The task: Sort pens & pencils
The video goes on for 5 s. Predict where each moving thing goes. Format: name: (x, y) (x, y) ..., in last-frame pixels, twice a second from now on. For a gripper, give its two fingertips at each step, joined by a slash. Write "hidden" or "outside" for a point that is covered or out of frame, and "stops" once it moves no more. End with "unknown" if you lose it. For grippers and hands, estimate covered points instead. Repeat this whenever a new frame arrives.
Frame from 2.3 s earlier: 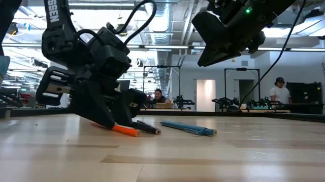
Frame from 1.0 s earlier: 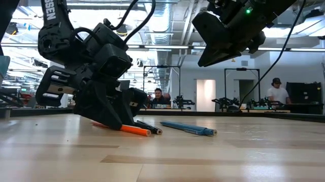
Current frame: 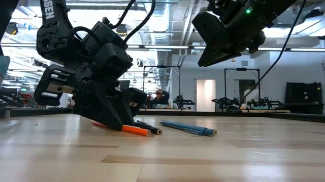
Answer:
orange pen: (122, 128) (120, 128) (118, 128) (117, 127) (119, 127) (120, 127) (120, 127) (118, 122) (116, 105) (118, 75) (119, 46)
robot's left gripper: (117, 145)/(106, 145) (118, 145)/(106, 146) (112, 145)/(109, 146) (115, 145)/(111, 145) (120, 143)/(116, 143) (120, 142)/(116, 143) (120, 142)/(117, 142) (124, 131)/(122, 131) (120, 119)/(120, 119) (128, 111)/(128, 111) (125, 66)/(125, 66)
robot's right gripper: (200, 64)/(205, 64) (200, 64)/(205, 64) (200, 64)/(205, 64) (200, 64)/(205, 64) (200, 64)/(205, 64) (200, 58)/(205, 58) (206, 41)/(211, 41) (211, 30)/(215, 31) (211, 31)/(215, 32) stops

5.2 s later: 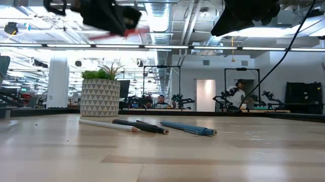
orange pen: (120, 34) (71, 11) hidden hidden hidden hidden hidden hidden hidden hidden hidden
robot's left gripper: (122, 35)/(122, 35) (94, 1)/(94, 1) outside outside outside outside outside outside outside outside outside

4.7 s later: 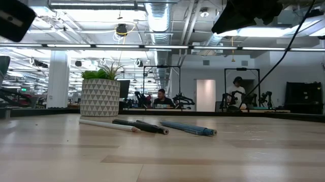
robot's left gripper: outside outside (83, 18)/(81, 17) (84, 55)/(81, 54) (97, 59)/(94, 58) (105, 56)/(101, 54) (103, 53)/(98, 51) (114, 74)/(109, 73) (117, 99)/(112, 98) (124, 105)/(121, 103) (118, 111)/(113, 111)

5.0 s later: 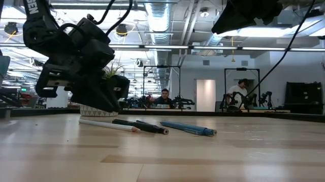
robot's left gripper: (119, 111)/(114, 112) (107, 108)/(101, 108) (113, 113)/(107, 113) (109, 111)/(102, 111) (107, 113)/(100, 113) (107, 113)/(100, 113) (110, 107)/(103, 108) (111, 107)/(103, 107) (111, 127)/(104, 127) (112, 131)/(104, 131) (110, 136)/(102, 136)
robot's right gripper: (213, 31)/(218, 32) (213, 31)/(218, 32) (213, 31)/(218, 32) (213, 31)/(218, 32) (213, 31)/(218, 32) (213, 31)/(218, 32) (213, 31)/(218, 32) (214, 35)/(218, 36) (215, 39)/(219, 40) stops

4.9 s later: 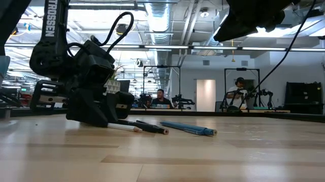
white pencil: (112, 125) (113, 126) (114, 126) (115, 126) (116, 123) (117, 115) (116, 58) (98, 28) (49, 13) hidden hidden
robot's left gripper: (110, 135)/(102, 135) (113, 138)/(105, 138) (109, 139)/(108, 139) (108, 138)/(108, 139) (114, 129)/(114, 129) (119, 116)/(119, 116) (121, 59)/(121, 59) (109, 19)/(109, 19) outside outside outside

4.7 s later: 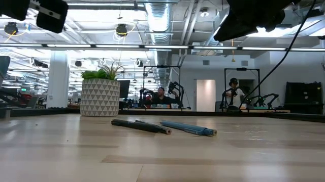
robot's left gripper: outside outside outside outside (58, 35)/(55, 33) (98, 56)/(97, 54) (110, 71)/(109, 69) (110, 93)/(107, 91) (121, 109)/(118, 108) (124, 109)/(122, 108) (127, 99)/(124, 98)
robot's right gripper: (215, 38)/(220, 39) (215, 39)/(220, 40) (215, 39)/(219, 40) (215, 39)/(219, 40) (215, 39)/(219, 40) (211, 43)/(215, 44) stops

